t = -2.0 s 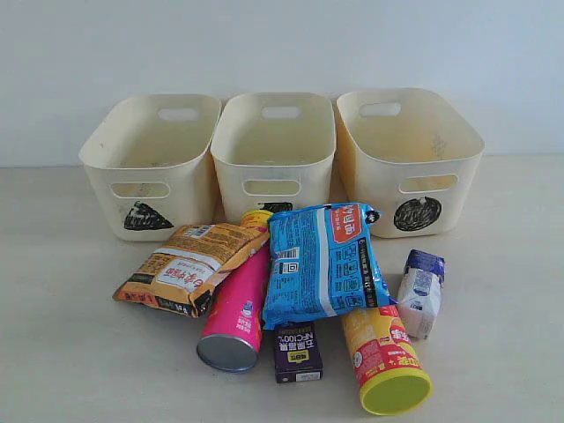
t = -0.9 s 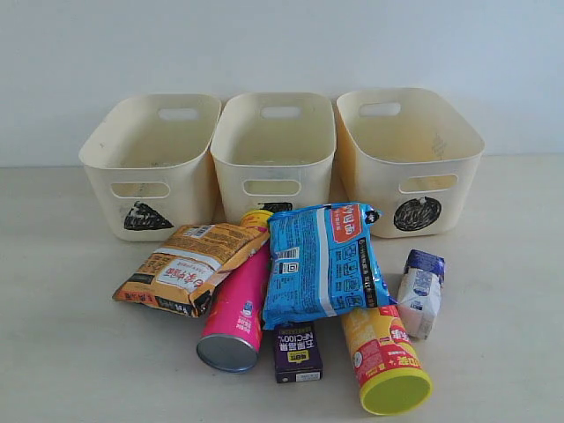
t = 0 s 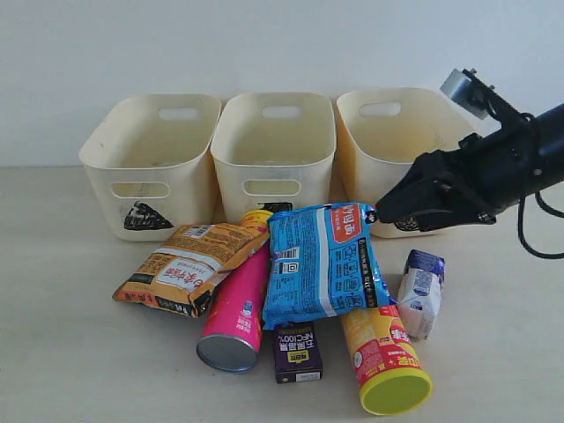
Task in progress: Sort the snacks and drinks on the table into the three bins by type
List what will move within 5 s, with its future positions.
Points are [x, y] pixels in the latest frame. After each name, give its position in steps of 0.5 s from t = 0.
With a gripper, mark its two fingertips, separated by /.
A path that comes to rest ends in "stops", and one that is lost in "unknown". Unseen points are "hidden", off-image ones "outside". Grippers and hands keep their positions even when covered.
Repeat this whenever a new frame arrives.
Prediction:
blue noodle packet: [323, 263] [323, 263] [325, 266] [322, 265] [329, 266] [331, 266] [331, 266] [333, 264] [338, 259] [340, 250] [349, 233]
yellow Lay's chip can: [374, 324] [374, 324] [378, 324] [367, 324] [373, 323] [375, 323] [375, 323] [378, 323] [390, 323] [395, 323] [386, 323]
white and blue milk carton: [421, 293] [421, 293] [424, 295] [425, 295] [427, 296] [427, 296] [427, 296] [430, 296] [439, 296] stops
robot's right gripper: [384, 213]/[412, 220] [325, 247]/[373, 247] [324, 250]/[336, 248] [327, 211]/[327, 211] [329, 202]/[333, 201] [328, 302]/[322, 238] [325, 313]/[324, 253] [327, 310]/[320, 252] [332, 299]/[323, 244] [333, 277]/[327, 249] [328, 242]/[326, 215]

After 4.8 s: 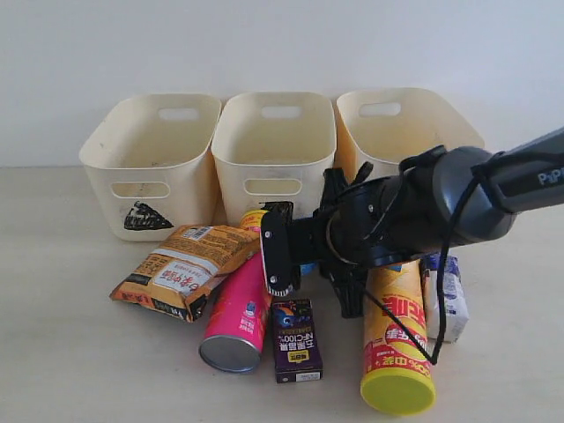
blue noodle packet: [344, 240] [357, 222] [383, 147] [420, 48] [395, 103] [375, 147] [375, 147] [375, 147] [375, 147] hidden [375, 147]
yellow Lay's chip can: [395, 323] [372, 321] [368, 321] [375, 321] [376, 321] [375, 321] stops
robot's right gripper: [330, 260]/[327, 234] [334, 247]/[331, 220] [349, 179]/[355, 148] [399, 53]/[424, 39] [393, 81]/[414, 74] [367, 103]/[413, 94] [413, 82]/[414, 82] [431, 120]/[431, 120] [313, 180]/[313, 180] [185, 277]/[185, 277] [168, 338]/[166, 322]

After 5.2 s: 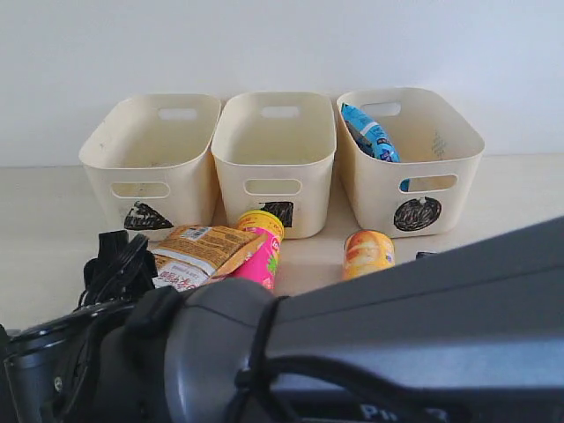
orange noodle packet: [185, 271] [185, 271] [189, 267] [197, 256] [199, 239] [196, 218] [257, 148] [346, 95] [424, 62] [411, 103] [398, 145]
pink chip can: [244, 292] [244, 292] [248, 291] [258, 290] stops
robot's right gripper: [146, 367]/[133, 283] [172, 326]/[168, 255] [183, 314]/[174, 250] [201, 286]/[196, 255] [176, 244]/[171, 211] [194, 252]/[196, 214] [227, 161]/[252, 132] [329, 83]/[360, 72] [404, 49]/[433, 51] [394, 77]/[418, 79] [393, 89]/[442, 95]

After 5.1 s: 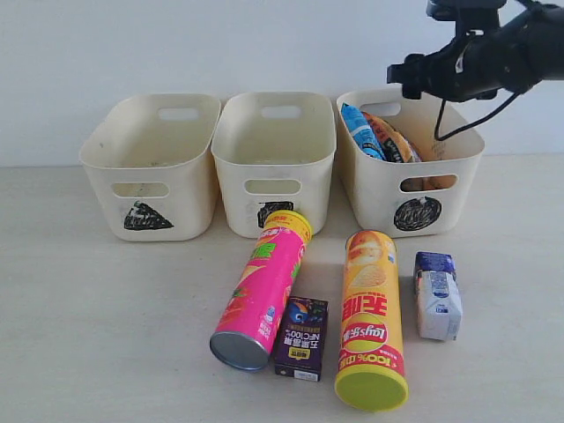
robot's right gripper: [406, 86]/[453, 87] [540, 118]/[540, 118] outside outside outside outside outside outside stops

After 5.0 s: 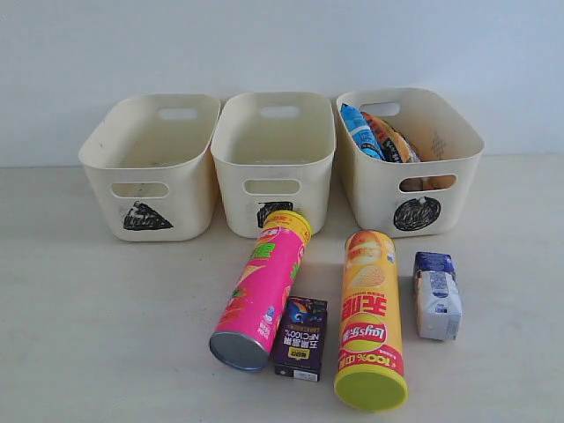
pink chip can: [262, 290] [262, 290] [262, 290] [262, 290] [262, 290] [255, 290] [238, 291] [220, 276] [182, 192] [147, 92] [138, 65]
robot's left gripper: outside outside [174, 202]/[177, 204] [233, 225]/[254, 234] [237, 245]/[291, 270] [236, 254]/[286, 280] [235, 277]/[274, 298] [226, 271]/[265, 294] [199, 177]/[242, 204] [125, 59]/[173, 68] [132, 62]/[174, 68]

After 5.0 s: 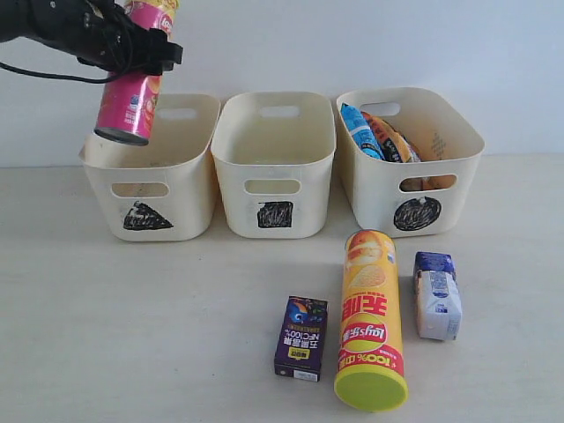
pink chip can: [137, 63] [143, 93] [155, 141] [162, 174] stops
yellow Lay's chip can: [371, 321] [371, 321] [371, 321] [371, 321] [371, 321] [371, 321] [371, 321] [371, 321] [371, 321] [378, 321] [389, 322]
purple juice carton: [301, 338] [301, 338] [301, 338] [301, 338] [301, 338] [301, 338] [301, 338] [302, 338] [302, 335] [305, 333] [310, 330]
robot's left gripper: [130, 60]/[173, 65] [138, 93]/[178, 98] [134, 97]/[179, 103] [133, 102]/[165, 106] [133, 119]/[136, 120] [242, 169]/[245, 171] [323, 225]/[326, 227] [277, 306]/[322, 342] [270, 319]/[319, 349] [268, 313]/[318, 341] [281, 302]/[331, 328]

